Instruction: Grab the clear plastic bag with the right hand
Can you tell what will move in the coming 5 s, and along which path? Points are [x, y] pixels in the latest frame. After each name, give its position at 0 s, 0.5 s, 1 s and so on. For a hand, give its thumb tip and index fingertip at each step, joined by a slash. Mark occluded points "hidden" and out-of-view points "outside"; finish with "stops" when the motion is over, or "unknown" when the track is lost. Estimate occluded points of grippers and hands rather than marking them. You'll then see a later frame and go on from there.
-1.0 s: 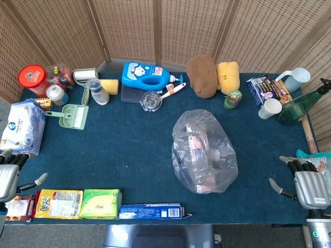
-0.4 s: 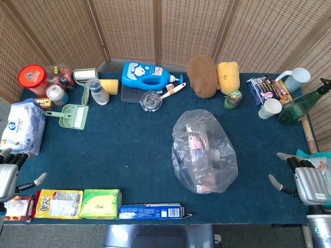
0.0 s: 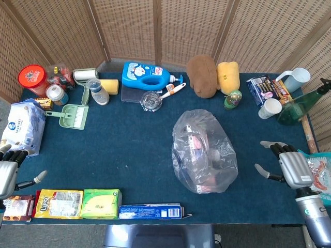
clear plastic bag with items: [204, 152] [204, 152] [204, 152] [204, 152] [203, 152] [201, 152] [200, 152] [199, 153] [195, 154] stops
left robot hand: [46, 172]/[34, 152] [45, 169]/[34, 150] [43, 168]/[32, 149] [41, 167]/[30, 150] [40, 167]/[29, 150] [40, 167]/[29, 150] [39, 167]/[28, 150] [39, 166]/[27, 149] [38, 165]/[27, 149] [37, 164]/[26, 147] [35, 162]/[24, 144]
right robot hand: [255, 165]/[261, 143] [227, 163]/[231, 144] [204, 161]/[209, 144] [191, 159]/[195, 145] [183, 154]/[185, 147] [175, 144]/[172, 150] [172, 145]/[170, 154] [166, 157]/[167, 158] [157, 166]/[161, 165] [160, 163]/[165, 162] [154, 171]/[159, 172]

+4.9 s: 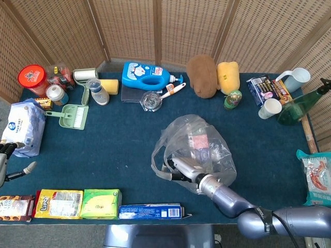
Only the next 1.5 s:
right robot hand: [157, 174]/[162, 169] [148, 164]/[151, 180] [161, 131]/[149, 159] [178, 103]/[155, 134]

